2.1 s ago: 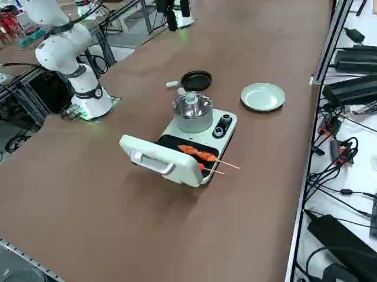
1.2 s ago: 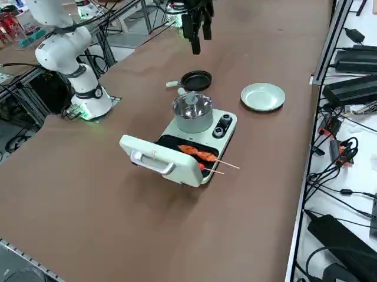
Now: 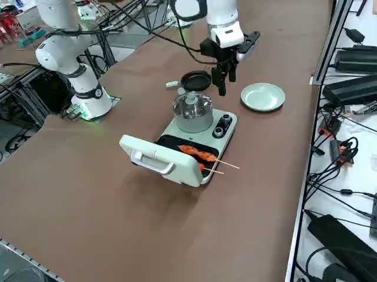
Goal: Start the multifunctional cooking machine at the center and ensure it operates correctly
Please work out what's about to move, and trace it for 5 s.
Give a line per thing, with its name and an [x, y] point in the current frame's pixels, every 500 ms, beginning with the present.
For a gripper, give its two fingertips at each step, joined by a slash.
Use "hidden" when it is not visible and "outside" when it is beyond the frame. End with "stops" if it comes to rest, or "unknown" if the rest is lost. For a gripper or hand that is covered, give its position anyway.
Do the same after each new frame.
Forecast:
gripper: [222, 95]/[232, 82] [226, 109]/[236, 97] [224, 119]/[234, 109] [222, 121]/[233, 113] [221, 121]/[233, 114] [222, 119]/[234, 112] [221, 121]/[233, 114] [221, 122]/[232, 116] [223, 122]/[230, 118] stops

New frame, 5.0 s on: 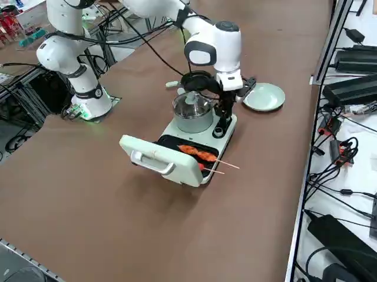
gripper: [224, 122]/[228, 117] [223, 122]/[226, 116] [224, 122]/[225, 116] [224, 122]/[224, 116] [225, 122]/[223, 116] [225, 122]/[222, 116] [225, 122]/[221, 116] [225, 123]/[219, 116] [222, 128]/[213, 115] [226, 124]/[217, 110] [235, 105]/[226, 91]

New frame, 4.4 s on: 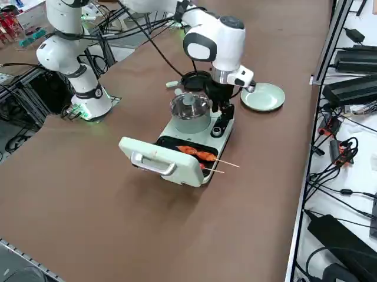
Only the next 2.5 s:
gripper: [223, 126]/[215, 112] [234, 111]/[225, 97] [224, 86]/[222, 70] [202, 53]/[209, 37] [175, 34]/[189, 19] [163, 29]/[178, 16]

